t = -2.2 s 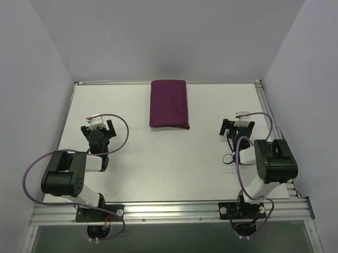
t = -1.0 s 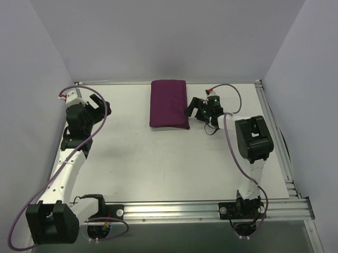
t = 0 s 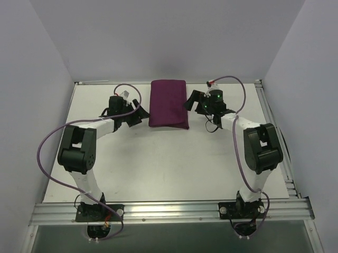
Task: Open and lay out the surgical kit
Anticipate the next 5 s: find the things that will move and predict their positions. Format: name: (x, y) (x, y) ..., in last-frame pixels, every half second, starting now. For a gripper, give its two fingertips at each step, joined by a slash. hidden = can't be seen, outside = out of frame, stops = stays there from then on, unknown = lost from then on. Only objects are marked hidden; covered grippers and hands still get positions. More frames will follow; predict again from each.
purple cloth wrap: (169, 104) (169, 104) (169, 104) (168, 104) (168, 104) (168, 104) (168, 104) (168, 104) (168, 105) (158, 105) (145, 106)
left gripper: (135, 100)/(149, 116) (140, 103)/(153, 120) (140, 106)/(153, 122) (142, 99)/(153, 116) (169, 101)/(179, 105) (178, 106)/(187, 103) (177, 113)/(185, 106) (180, 115)/(187, 110) (176, 109)/(178, 108) (153, 104)/(158, 109) (126, 100)/(136, 112)
right gripper: (185, 108)/(198, 112) (181, 115)/(193, 119) (179, 116)/(190, 119) (177, 116)/(187, 120) (195, 109)/(205, 114) (209, 110)/(219, 116) (218, 117)/(229, 122) (221, 119)/(232, 125) (220, 120)/(231, 126) (210, 120)/(222, 125) (197, 119)/(209, 123)

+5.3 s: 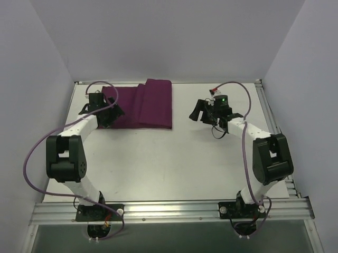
purple cloth wrap: (137, 106) (136, 106) (136, 106) (136, 106) (137, 107) (148, 112) (163, 113) (168, 113) stops
left gripper: (111, 98)/(124, 113) (108, 95)/(121, 110) (105, 96)/(119, 111) (107, 98)/(121, 113) (108, 99)/(122, 113) (113, 100)/(126, 113) (119, 98)/(132, 112) (119, 90)/(132, 106) (119, 86)/(134, 104) (122, 89)/(138, 106) (125, 89)/(140, 108)
right gripper: (191, 118)/(203, 122) (151, 114)/(163, 120) (131, 112)/(140, 127) (133, 112)/(140, 126) (143, 112)/(147, 121) (182, 111)/(184, 113) (210, 120)/(212, 122) (218, 114)/(223, 118) (215, 104)/(222, 109) (213, 95)/(219, 101) (213, 91)/(219, 97)

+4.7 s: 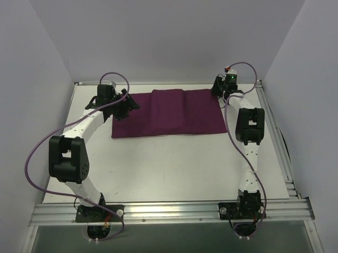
right gripper: (212, 92)/(218, 98) (212, 91)/(218, 96) (211, 91)/(216, 95) (212, 90)/(215, 92) (212, 84)/(214, 87) (209, 83)/(212, 86) (207, 87)/(215, 89) (210, 92)/(217, 95) (209, 91)/(216, 94) stops

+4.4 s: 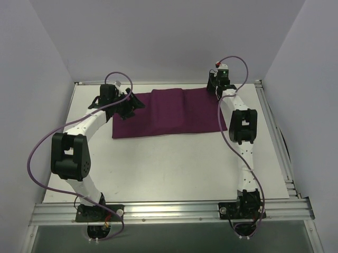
left gripper: (128, 89)/(145, 107) (129, 89)/(145, 107) (129, 90)/(145, 108) (129, 91)/(145, 109) (128, 93)/(143, 111) (126, 92)/(142, 110) (123, 91)/(140, 109) (123, 98)/(139, 113) (120, 92)/(136, 105) (125, 91)/(136, 100) (134, 98)/(137, 102)
right gripper: (207, 89)/(214, 93) (208, 90)/(214, 94) (209, 91)/(214, 95) (209, 91)/(213, 94) (208, 90)/(211, 92) (203, 83)/(205, 85) (198, 106)/(200, 108) (204, 123)/(206, 125) (208, 135)/(210, 137) stops

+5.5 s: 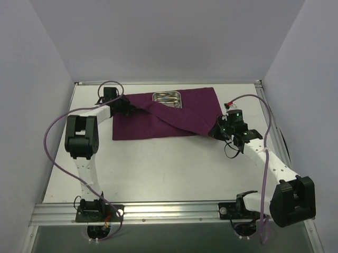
purple cloth wrap: (167, 114) (168, 117) (170, 124) (171, 131) (171, 133) (171, 133) (170, 137) (170, 144) stops
left gripper: (134, 108)/(136, 109) (133, 124)/(134, 125) (135, 147)/(134, 150) (134, 153)/(129, 160) (135, 153)/(131, 160) (137, 152)/(134, 156) (137, 159)/(134, 163) (135, 164)/(131, 169) (141, 131)/(137, 134) (130, 111)/(126, 113) (128, 115)/(125, 117)
right gripper: (209, 134)/(211, 136) (221, 135)/(223, 137) (228, 141)/(232, 144) (227, 148)/(237, 152) (202, 151)/(210, 155) (170, 154)/(175, 156) (156, 167)/(160, 168) (160, 181)/(164, 182) (173, 142)/(177, 144) (201, 109)/(205, 111) (208, 112)/(211, 114)

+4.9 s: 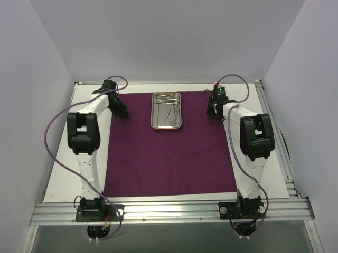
steel tray with surgical instruments: (166, 111) (166, 108) (166, 107) (166, 106) (166, 106) (166, 106) (166, 106) (166, 106) (164, 107) (145, 109) (134, 111)
left gripper: (128, 116)/(125, 118) (128, 111)/(125, 113) (123, 92)/(128, 101) (118, 73)/(131, 88) (125, 84)/(140, 96) (131, 106)/(146, 110) (140, 113)/(155, 114) (146, 112)/(156, 112) (148, 114)/(152, 112) (129, 116)/(133, 115) (117, 119)/(121, 118)
right gripper: (208, 113)/(211, 115) (209, 110)/(212, 112) (197, 104)/(204, 106) (186, 98)/(195, 99) (185, 103)/(196, 103) (190, 113)/(202, 113) (195, 118)/(208, 119) (197, 121)/(210, 122) (198, 122)/(211, 123) (197, 122)/(210, 123) (195, 123)/(208, 123)

